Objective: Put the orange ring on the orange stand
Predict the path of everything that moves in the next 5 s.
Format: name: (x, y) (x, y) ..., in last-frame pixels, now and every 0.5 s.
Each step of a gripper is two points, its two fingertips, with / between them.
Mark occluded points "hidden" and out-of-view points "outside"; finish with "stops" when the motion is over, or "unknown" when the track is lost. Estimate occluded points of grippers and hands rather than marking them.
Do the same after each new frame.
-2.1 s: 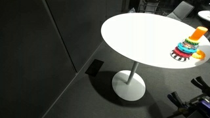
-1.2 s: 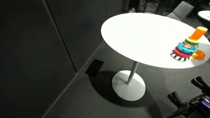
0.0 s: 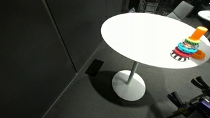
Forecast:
orange ring: (198, 54) (198, 54) (198, 54) (198, 54) (198, 54) (198, 54) (198, 54) (198, 54) (199, 54) (200, 49) (206, 37)
right gripper: outside outside outside (208, 42)/(209, 46) (205, 48)/(209, 52) (203, 51)/(209, 55) (201, 52)/(209, 56) (200, 53)/(209, 56) (201, 54)/(206, 55) (201, 49)/(206, 50) (206, 37)/(209, 39)

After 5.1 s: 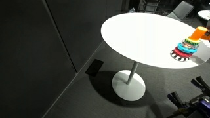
orange ring: (207, 35) (207, 24) (206, 17) (205, 19) (204, 22) (204, 24) (204, 26) (204, 28) (202, 30) (204, 30) (204, 29)
right gripper: (207, 35)/(209, 37) outside outside outside outside (209, 22)/(209, 25) (209, 24)/(209, 27) (208, 25)/(209, 28) (205, 25)/(208, 28) (206, 26)/(209, 28) (207, 25)/(209, 28)

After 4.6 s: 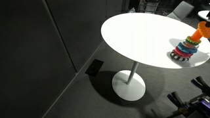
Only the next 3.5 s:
right gripper: (207, 26)/(209, 28) (207, 25)/(209, 28) (206, 24)/(209, 27) (203, 24)/(209, 28) (199, 24)/(209, 29) (201, 23)/(209, 28) (202, 23)/(209, 28) (203, 22)/(209, 27)

